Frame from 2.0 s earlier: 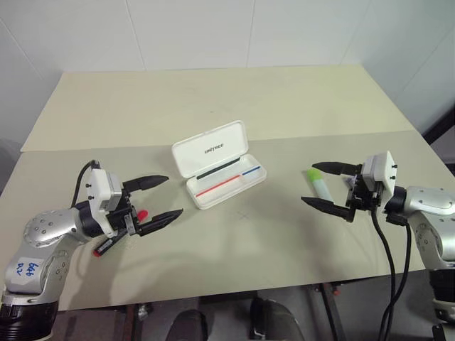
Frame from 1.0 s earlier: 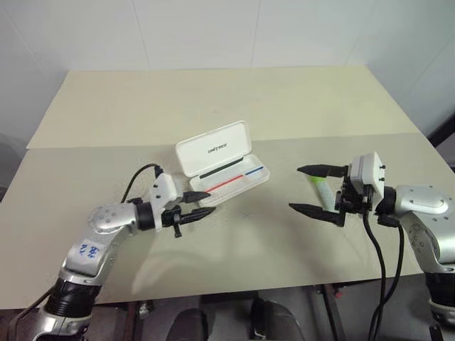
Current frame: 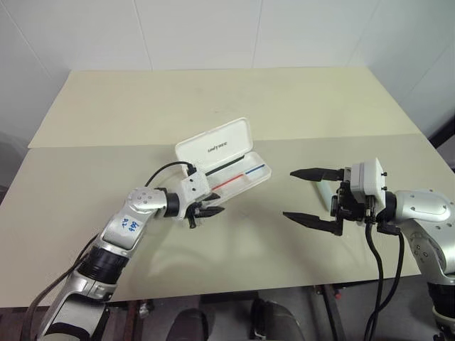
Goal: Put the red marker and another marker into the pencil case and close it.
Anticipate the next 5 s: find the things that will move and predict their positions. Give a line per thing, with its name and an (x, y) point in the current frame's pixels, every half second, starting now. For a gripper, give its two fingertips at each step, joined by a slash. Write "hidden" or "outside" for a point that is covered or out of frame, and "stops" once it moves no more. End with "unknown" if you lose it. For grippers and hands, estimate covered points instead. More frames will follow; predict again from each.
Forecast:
white pencil case: (223, 163) (225, 166) (233, 173) (240, 189) (239, 189) (238, 188) stops
black marker with red cap: hidden hidden hidden hidden hidden hidden hidden (117, 232) (117, 232) (130, 220) (151, 200)
left gripper: (220, 197)/(225, 209) (220, 199)/(222, 205) (220, 206)/(222, 212) (219, 220)/(221, 228) (214, 213)/(218, 230) (208, 205)/(216, 233) (180, 196)/(194, 229) (91, 205)/(117, 235) (102, 215)/(125, 238) (124, 207)/(141, 224) (150, 192)/(160, 205)
right gripper: (289, 173)/(282, 212) (289, 162)/(281, 203) (288, 158)/(280, 199) (282, 161)/(275, 201) (276, 163)/(270, 203) (270, 164)/(265, 204) (260, 168)/(259, 208) (250, 183)/(258, 225) (255, 178)/(262, 219) (259, 176)/(264, 216) (262, 174)/(265, 213)

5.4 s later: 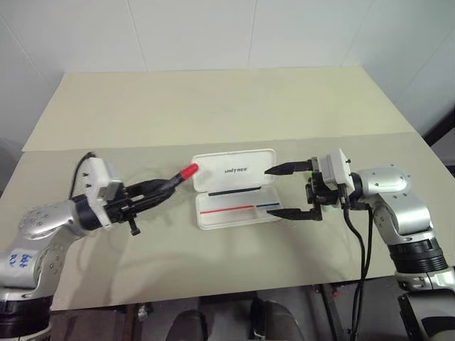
black marker with red cap: (168, 185) (212, 190) (239, 195) (238, 194) (236, 194) stops
highlighter with green cap: (321, 190) (324, 190) (324, 190) (324, 190) (323, 190) (322, 190) (320, 187) (318, 178) (316, 169) (301, 163) (253, 199)
left gripper: (172, 180)/(176, 189) (212, 186)/(216, 195) (238, 190)/(242, 200) (236, 185)/(242, 208) (214, 177)/(223, 210) (195, 171)/(204, 207) (188, 172)/(195, 209) (185, 170)/(192, 208) (181, 168)/(189, 206) (170, 176)/(179, 213) (164, 181)/(173, 218)
right gripper: (264, 172)/(266, 211) (289, 174)/(286, 213) (309, 175)/(301, 213) (305, 177)/(288, 206) (309, 179)/(285, 196) (324, 181)/(297, 190) (338, 183)/(311, 188) (331, 178)/(311, 181) (323, 173)/(311, 173) (310, 163)/(298, 171) (263, 192)/(257, 206)

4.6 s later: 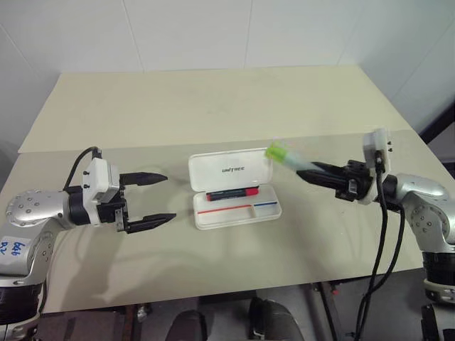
highlighter with green cap: (298, 163) (242, 208) (226, 210) (223, 217) stops
small purple eraser: hidden hidden (352, 183) (352, 183) (352, 183) (352, 183) hidden (352, 183) (345, 177) (334, 168) (323, 158)
left gripper: (168, 178)/(176, 215) (164, 182)/(173, 219) (165, 179)/(176, 216) (171, 184)/(180, 221) (172, 183)/(181, 220) (175, 183)/(184, 220) (179, 184)/(188, 221) (195, 178)/(203, 214) (203, 175)/(211, 212) stops
right gripper: (307, 162)/(296, 172) (252, 200)/(247, 215) (236, 201)/(232, 215) (232, 208)/(228, 222) (223, 205)/(229, 231) (218, 189)/(227, 221) (262, 152)/(261, 183) (341, 151)/(321, 169) (354, 158)/(332, 168) (340, 154)/(324, 162) (326, 151)/(316, 156)

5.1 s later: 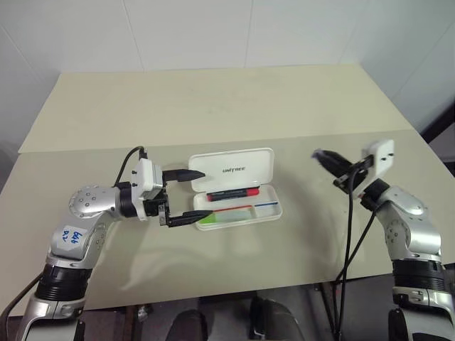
white pencil case: (234, 189) (234, 189) (234, 189) (234, 189) (234, 189) (234, 189) (234, 189) (236, 195) (240, 205) stops
small purple eraser: (321, 156) (266, 201) (263, 208) (267, 209) (267, 209) (267, 209) (267, 209) (267, 209) (267, 209) hidden hidden
left gripper: (205, 175)/(213, 212) (198, 179)/(205, 215) (193, 179)/(202, 215) (191, 178)/(200, 215) (173, 180)/(184, 212) (171, 185)/(172, 189) (173, 156)/(176, 159) (197, 166)/(198, 169) (225, 197)/(225, 200) (229, 212)/(230, 216) (213, 198)/(218, 211)
right gripper: (323, 150)/(315, 155) (264, 195)/(262, 203) (259, 204)/(258, 211) (263, 180)/(264, 210) (294, 165)/(293, 198) (301, 163)/(299, 194) (298, 161)/(295, 192) (293, 163)/(289, 195) (292, 163)/(287, 195) (296, 158)/(286, 192) (300, 160)/(290, 193)

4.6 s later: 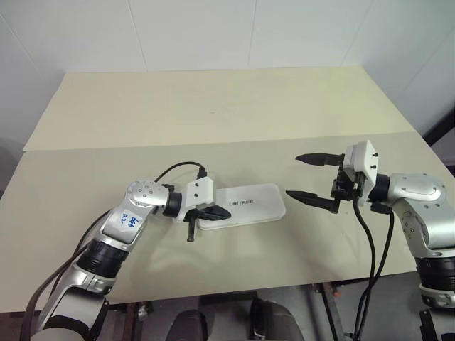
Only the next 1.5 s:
left gripper: (230, 212)/(231, 217) (208, 194)/(215, 210) (187, 176)/(200, 202) (184, 170)/(198, 202)
right gripper: (295, 158)/(285, 191) (301, 161)/(291, 193) (307, 164)/(298, 196) (311, 168)/(301, 199)

